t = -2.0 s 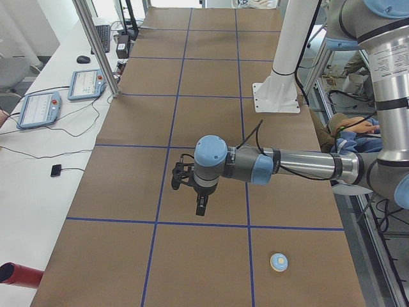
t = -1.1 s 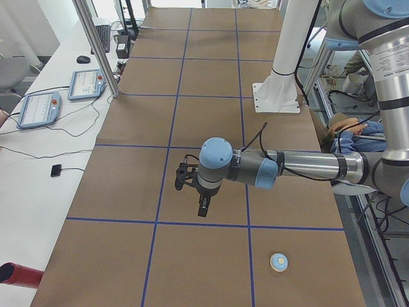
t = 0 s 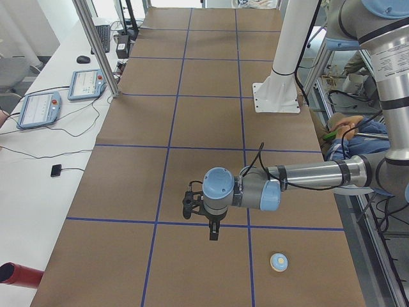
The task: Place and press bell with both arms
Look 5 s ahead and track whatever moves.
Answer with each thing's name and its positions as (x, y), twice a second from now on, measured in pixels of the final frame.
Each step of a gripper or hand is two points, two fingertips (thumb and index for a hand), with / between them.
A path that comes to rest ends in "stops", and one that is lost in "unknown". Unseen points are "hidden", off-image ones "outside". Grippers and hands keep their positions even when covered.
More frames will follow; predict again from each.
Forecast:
hand on the left: (355, 122)/(361, 118) (352, 124)/(355, 120) (348, 126)/(349, 122) (346, 128)/(344, 124) stops
hand on the right: (342, 127)/(334, 130) outside outside outside outside outside outside (386, 130)/(378, 133) outside outside outside
robot's left gripper: (213, 235)/(215, 212) (227, 252)/(227, 228) (248, 269)/(248, 245) (258, 269)/(259, 245) (270, 269)/(273, 245) (274, 269)/(277, 246) (274, 271)/(277, 248) (275, 273)/(278, 250) stops
robot's right gripper: (203, 2)/outside (204, 2)/outside (204, 4)/outside (206, 5)/(204, 0) (206, 7)/(205, 1) (207, 8)/(205, 2) (207, 9)/(205, 4) stops

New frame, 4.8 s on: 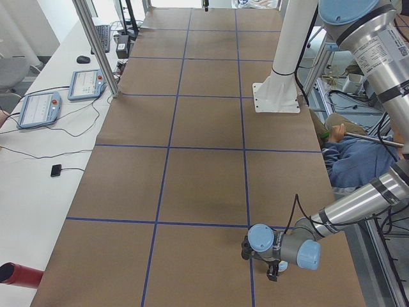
small blue and white bell: (279, 262) (279, 257) (280, 252) (274, 241) (247, 207) (219, 172) (205, 133) (200, 101) (198, 97) (197, 93) (197, 93)
hand on the left: (344, 129)/(342, 125) (345, 128)/(342, 124) (345, 128)/(343, 124) (347, 127)/(345, 123) (355, 124)/(355, 120) (362, 120)/(365, 117) (361, 125)/(362, 123) (356, 132)/(354, 129) (351, 131)/(349, 127) (347, 130)/(343, 126) (346, 130)/(342, 126)
hand on the right: outside outside outside (374, 130)/(366, 132) (368, 126)/(361, 128) (361, 121)/(357, 125) (362, 125)/(358, 130) (365, 132)/(361, 138) stops
robot's left gripper: (276, 274)/(279, 252) (277, 272)/(279, 255) (278, 267)/(280, 251) (274, 250)/(276, 234) (248, 219)/(250, 205) (214, 176)/(216, 164) (199, 131)/(201, 121) (198, 105)/(199, 97) (196, 99)/(196, 92) stops

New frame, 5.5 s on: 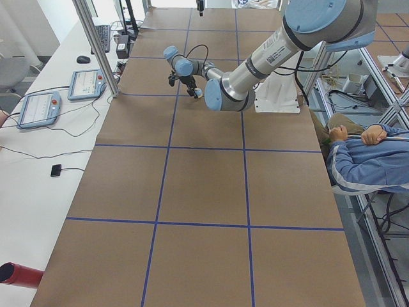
robot's left gripper: (197, 99)/(198, 92) (198, 99)/(198, 92) (198, 99)/(198, 90) (193, 91)/(193, 82) (187, 103)/(188, 92) (189, 128)/(192, 115) (191, 134)/(193, 121) stops
robot's right gripper: (203, 15)/(200, 10) (203, 15)/(200, 10) (203, 15)/(200, 10) (201, 19)/(199, 13) (201, 41)/(200, 34) (208, 67)/(209, 59) (205, 86)/(206, 82) (203, 88)/(203, 88) (199, 89)/(199, 89) stops

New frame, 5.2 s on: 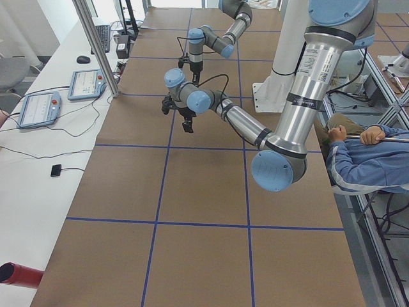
hand on the right: (365, 133)/(360, 139) (365, 133)/(360, 139) (364, 133)/(360, 139) (364, 133)/(360, 139) (364, 134)/(360, 139) (364, 134)/(360, 139) (364, 134)/(360, 139) (364, 134)/(360, 139) (359, 133)/(356, 140) (353, 131)/(352, 140) (347, 130)/(346, 139)
robot's left gripper: (192, 133)/(195, 118) (191, 133)/(194, 118) (189, 146)/(194, 131) (186, 185)/(194, 166) (194, 209)/(200, 188) (199, 214)/(203, 192) (199, 213)/(202, 191) (198, 212)/(201, 189) (201, 213)/(204, 190) (202, 219)/(204, 197) (201, 222)/(202, 199)
robot's right gripper: (197, 86)/(197, 86) (199, 64)/(199, 64) (200, 36)/(200, 33) (205, 14)/(204, 9) (210, 7)/(209, 2) (209, 3)/outside (207, 3)/outside (205, 3)/outside (207, 4)/outside (206, 6)/(207, 0) (203, 5)/outside

